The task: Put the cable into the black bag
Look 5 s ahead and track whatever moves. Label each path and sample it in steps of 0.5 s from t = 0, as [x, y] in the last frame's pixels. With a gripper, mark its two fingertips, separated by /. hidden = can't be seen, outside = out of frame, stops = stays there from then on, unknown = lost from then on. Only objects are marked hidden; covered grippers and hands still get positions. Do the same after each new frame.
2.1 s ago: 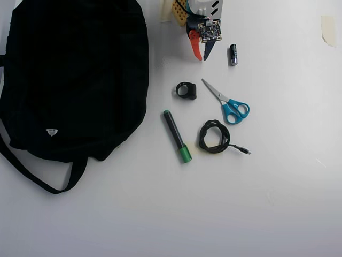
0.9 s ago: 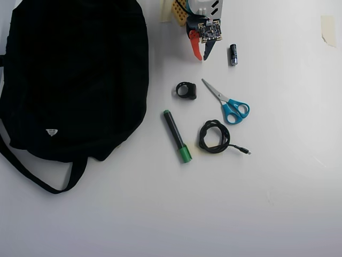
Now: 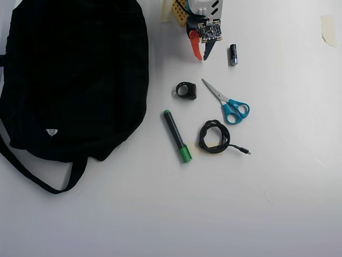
gripper: [204, 59]/[204, 59] [204, 59]/[204, 59] [204, 59]/[204, 59] [209, 69]/[209, 69] [218, 87]/[218, 87] [209, 105]/[208, 105] [210, 140]/[209, 140] [214, 154]/[214, 154] [210, 155]/[210, 155] [209, 156]/[209, 156] [210, 150]/[210, 150]

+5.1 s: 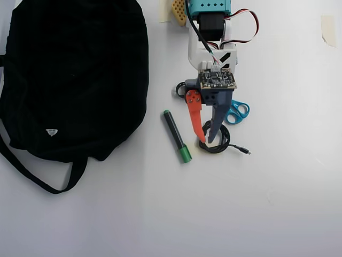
gripper: [208, 146]/[208, 146] [204, 113]/[204, 113] [204, 104]/[204, 104] [209, 104]/[209, 104] [228, 102]/[228, 102] [242, 98]/[242, 98] [240, 113]/[239, 113] [234, 122]/[234, 122] [232, 123]/[232, 123] [228, 125]/[222, 129] [231, 125]/[223, 131]

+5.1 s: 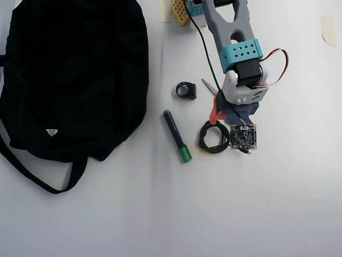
gripper: [232, 124]/[223, 131] [232, 132]/[222, 140] [234, 132]/[223, 141] [238, 129]/[225, 139] [239, 128]/[226, 139] [240, 134]/[227, 144] [237, 134]/[225, 144] [233, 136]/[221, 145] [231, 136]/[220, 145] [231, 136]/[221, 144] [230, 137]/[228, 138]

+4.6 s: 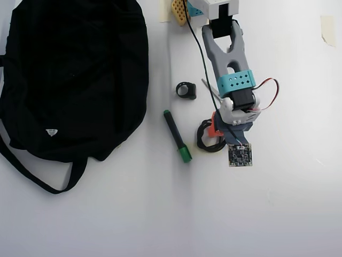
coiled black cable: [216, 137] [218, 136] [218, 136] [219, 134] [221, 131] [222, 128] [221, 120] [218, 107] [206, 95] [190, 84] [174, 73]
gripper: [230, 137]/[222, 142] [230, 137]/[228, 138] [230, 136]/[228, 138] [231, 136]/[230, 137] [233, 132]/[232, 133] [234, 126]/[232, 127] [233, 124]/[232, 125] [231, 108]/[229, 109] [224, 93]/[223, 94] [213, 78]/[211, 80] [189, 75]/[187, 76]

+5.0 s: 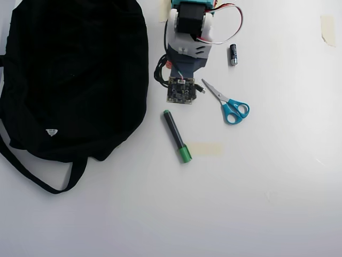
coiled black cable: [174, 73] [136, 62] [100, 49] [69, 42] [80, 55] [82, 58] stops
gripper: [189, 75]/[187, 76] [155, 70]/[153, 70] [115, 63]/[113, 62] [78, 54]/[75, 53] [112, 61]/[100, 58] [188, 48]/[188, 48] [196, 54]/[196, 54] [203, 61]/[203, 61] [202, 62]/[202, 62] [201, 63]/[201, 63] [202, 60]/[202, 60]

